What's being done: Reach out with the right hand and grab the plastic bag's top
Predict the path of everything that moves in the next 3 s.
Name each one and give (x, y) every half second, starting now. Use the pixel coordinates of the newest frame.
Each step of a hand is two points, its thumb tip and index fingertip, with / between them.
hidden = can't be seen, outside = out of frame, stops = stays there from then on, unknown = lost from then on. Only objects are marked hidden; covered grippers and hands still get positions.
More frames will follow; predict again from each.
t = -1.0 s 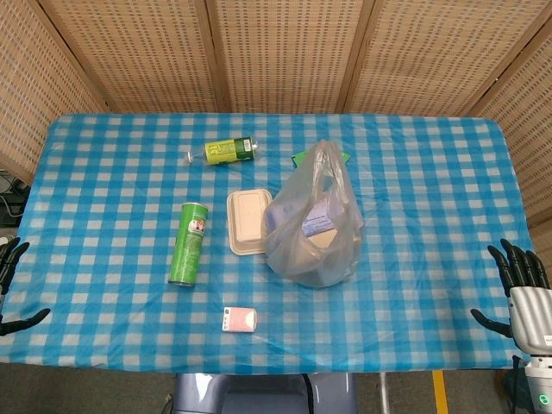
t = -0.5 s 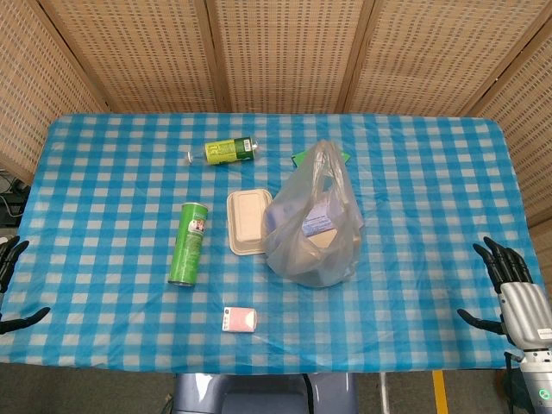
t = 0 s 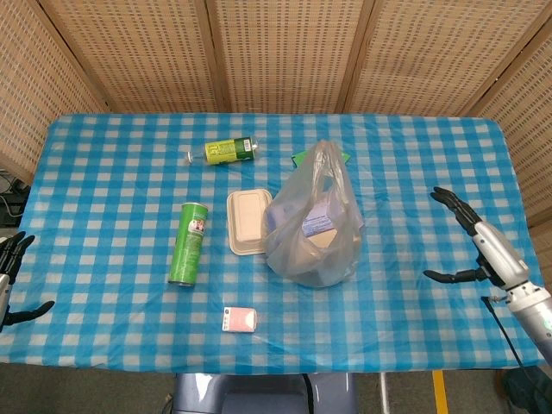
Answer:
left robot hand: (54, 303)/(34, 237) (50, 295)/(28, 231) (47, 292)/(22, 228) stops
right robot hand: (424, 273)/(431, 194) (379, 248)/(372, 168) (324, 243)/(304, 173) (314, 246)/(296, 185) (292, 229)/(275, 180) (288, 201)/(268, 158) (288, 183)/(288, 161)

